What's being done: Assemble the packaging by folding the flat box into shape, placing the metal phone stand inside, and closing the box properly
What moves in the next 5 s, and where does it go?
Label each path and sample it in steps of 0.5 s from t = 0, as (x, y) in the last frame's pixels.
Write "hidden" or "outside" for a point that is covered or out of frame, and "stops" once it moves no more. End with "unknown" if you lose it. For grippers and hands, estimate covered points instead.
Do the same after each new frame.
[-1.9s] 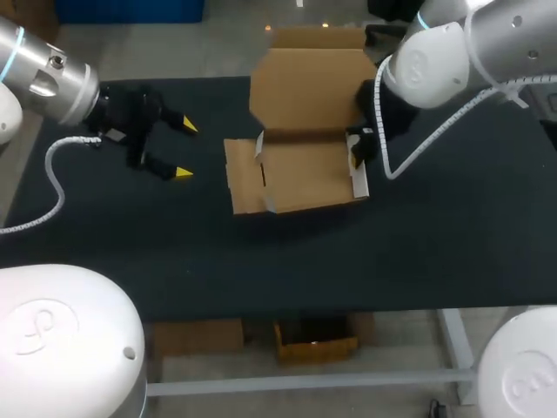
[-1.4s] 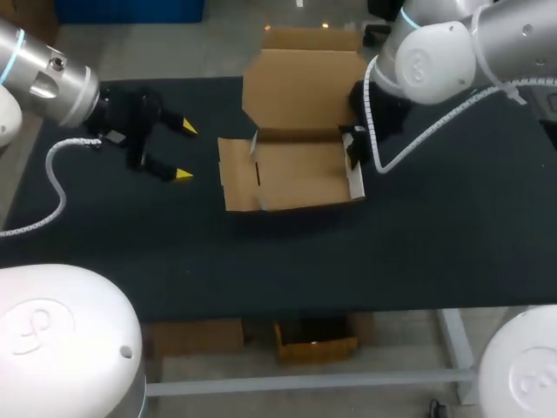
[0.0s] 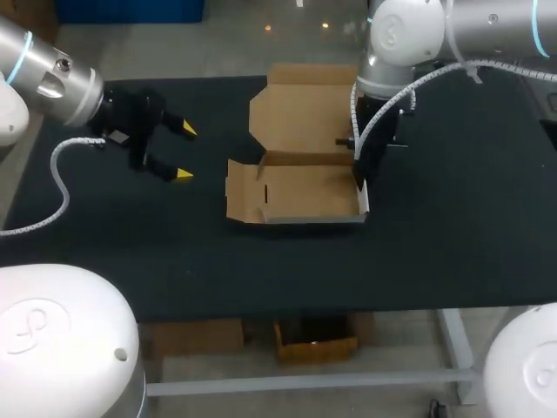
cardboard mailer box: (301, 146) (300, 151) (301, 163) (300, 171) stops
robot's right gripper: (366, 186) (366, 188) (367, 197) (366, 205) (365, 205) (364, 205) (368, 210) (364, 209) (363, 212) stops

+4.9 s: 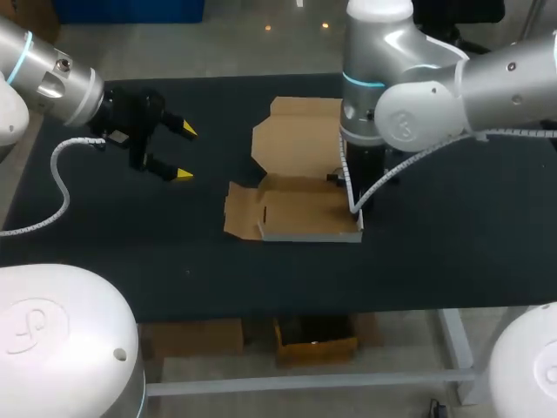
robot's left gripper: (187, 152) (187, 152) (187, 152) (187, 152) (187, 152) (187, 152) (187, 152) (187, 152) (187, 152) (191, 167) (201, 181)

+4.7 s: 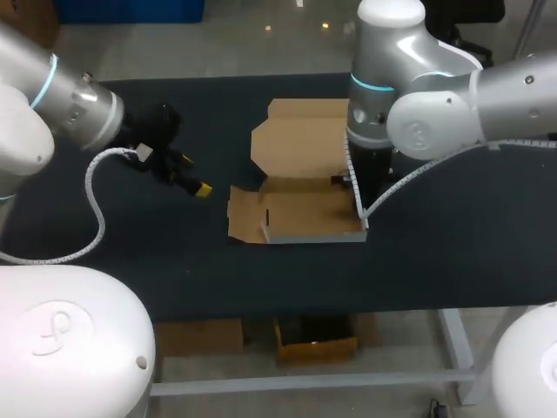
robot's left gripper: (194, 174) (204, 184) (204, 186) (215, 192) (223, 199) (230, 209) (240, 208) (249, 203) (259, 197) (249, 193) (221, 192)

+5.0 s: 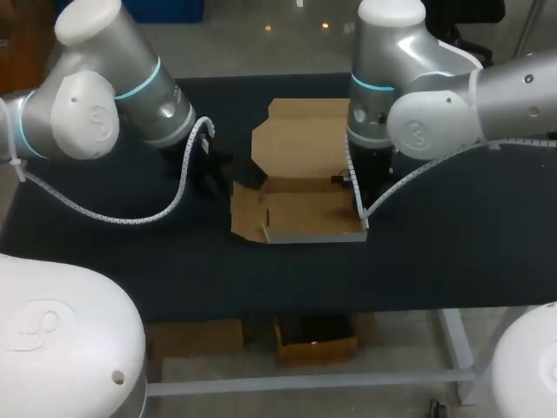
robot's left gripper: (221, 192) (210, 199) (221, 204) (233, 202) (248, 200) (260, 200) (266, 200) (268, 202) stops

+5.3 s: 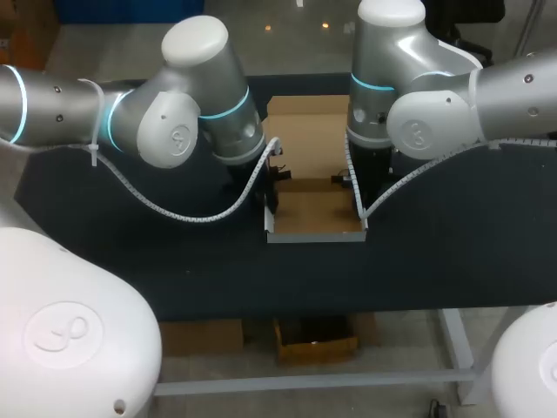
cardboard mailer box: (312, 170) (312, 170) (311, 169) (310, 169) (309, 168) (305, 170) (302, 170) (298, 170) stops
robot's left gripper: (266, 207) (265, 207) (265, 208) (263, 208) (262, 209) (259, 210) (256, 210) (252, 210) (250, 210) (248, 209) (244, 208)
robot's right gripper: (366, 213) (366, 212) (366, 212) (365, 211) (364, 206) (376, 203) (395, 201) (397, 208) (425, 214) (442, 212) (448, 217)

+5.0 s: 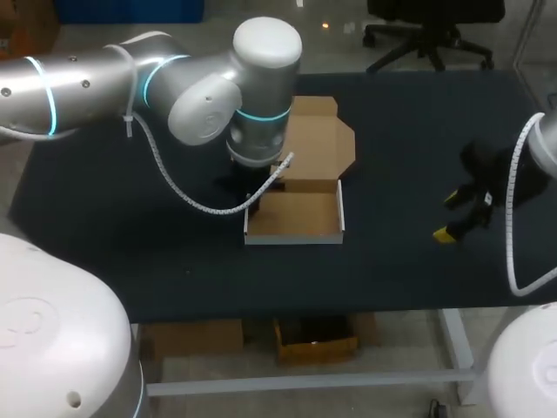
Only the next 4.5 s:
robot's left gripper: (244, 208) (246, 207) (247, 207) (248, 207) (239, 201) (214, 204) (189, 211) (170, 211) (165, 205) (169, 199)
robot's right gripper: (448, 217) (449, 218) (448, 218) (447, 217) (449, 214) (452, 213) (454, 213) (470, 210) (487, 206) (496, 200)

